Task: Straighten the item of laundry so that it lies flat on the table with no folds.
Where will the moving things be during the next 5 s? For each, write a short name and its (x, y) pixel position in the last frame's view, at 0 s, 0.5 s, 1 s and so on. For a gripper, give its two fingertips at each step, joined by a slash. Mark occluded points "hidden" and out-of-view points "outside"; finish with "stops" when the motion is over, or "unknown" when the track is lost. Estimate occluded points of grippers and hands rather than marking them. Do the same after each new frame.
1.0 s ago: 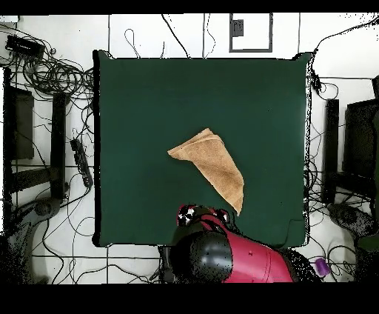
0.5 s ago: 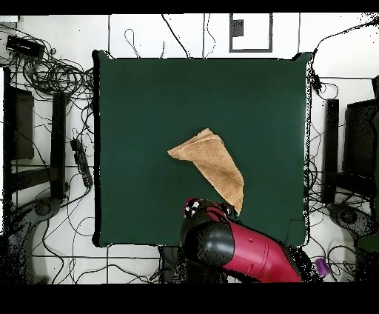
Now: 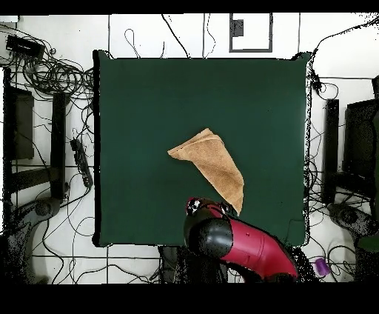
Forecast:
gripper: (202, 199)/(214, 201) (200, 202)/(211, 204) (200, 204)/(211, 206) (200, 204)/(211, 206) (199, 204)/(211, 206) (199, 203)/(210, 205) (197, 204)/(208, 206) (197, 205)/(208, 207) (199, 202)/(210, 204) (201, 199)/(212, 202) (202, 185)/(213, 187)

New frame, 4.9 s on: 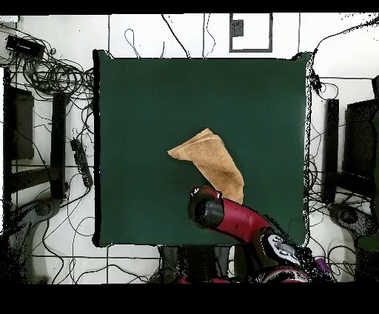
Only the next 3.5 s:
gripper: (202, 188)/(212, 190) (203, 175)/(214, 177) (204, 174)/(215, 176) (204, 174)/(215, 176) (205, 170)/(217, 172) (209, 159)/(220, 162) (208, 154)/(220, 156) (208, 153)/(219, 155)

